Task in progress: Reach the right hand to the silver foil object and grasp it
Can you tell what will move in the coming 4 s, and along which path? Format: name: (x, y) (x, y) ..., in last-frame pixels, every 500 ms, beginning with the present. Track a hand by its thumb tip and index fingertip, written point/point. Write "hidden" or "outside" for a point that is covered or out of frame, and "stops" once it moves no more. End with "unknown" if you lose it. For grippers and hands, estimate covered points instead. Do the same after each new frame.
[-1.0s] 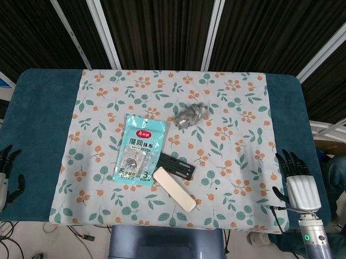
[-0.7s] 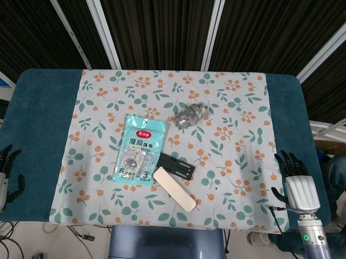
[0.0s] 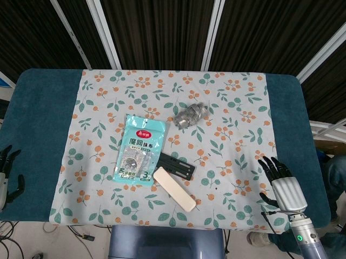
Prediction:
silver foil object: (190, 115) (190, 115) (190, 115) (190, 115) (190, 115) (190, 116) (191, 118) (192, 120) (184, 122)
left hand: (21, 175)/(21, 150) (22, 175)/(22, 151) (21, 175)/(21, 151) (19, 175)/(18, 150) (17, 174)/(16, 150) (16, 174)/(15, 149) (16, 174)/(14, 149) (17, 174)/(15, 150) (19, 175)/(18, 151)
right hand: (260, 193)/(258, 160) (235, 201)/(222, 170) (213, 185)/(196, 156) (199, 156)/(183, 126) (195, 135)/(182, 109) (193, 128)/(183, 106) (193, 126)/(184, 112) (194, 129)/(186, 113) (183, 133)/(180, 114)

